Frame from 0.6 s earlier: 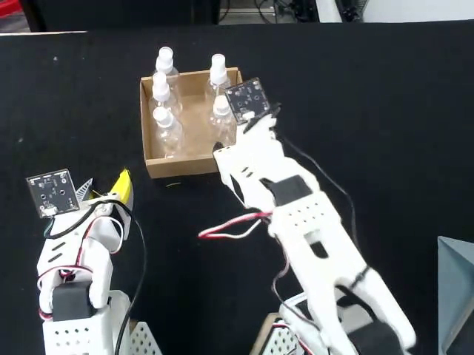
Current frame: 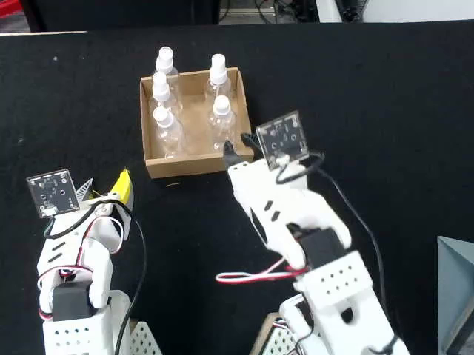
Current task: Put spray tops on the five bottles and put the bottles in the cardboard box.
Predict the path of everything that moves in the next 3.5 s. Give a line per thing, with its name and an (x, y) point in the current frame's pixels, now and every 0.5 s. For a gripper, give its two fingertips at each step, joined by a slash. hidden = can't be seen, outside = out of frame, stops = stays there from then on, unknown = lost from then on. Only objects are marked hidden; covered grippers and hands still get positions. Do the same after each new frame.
left gripper: (93, 178)/(126, 169) (94, 180)/(115, 174) (95, 182)/(104, 179) (101, 193)/(107, 192) (105, 202)/(111, 201) (109, 225)/(115, 224) (110, 236)/(116, 235) (110, 236)/(116, 235)
right gripper: (227, 141)/(241, 134) (239, 155)/(252, 150) (252, 169)/(263, 166) (255, 201)/(268, 196) (258, 228)/(270, 223) (263, 247)/(276, 242) stops

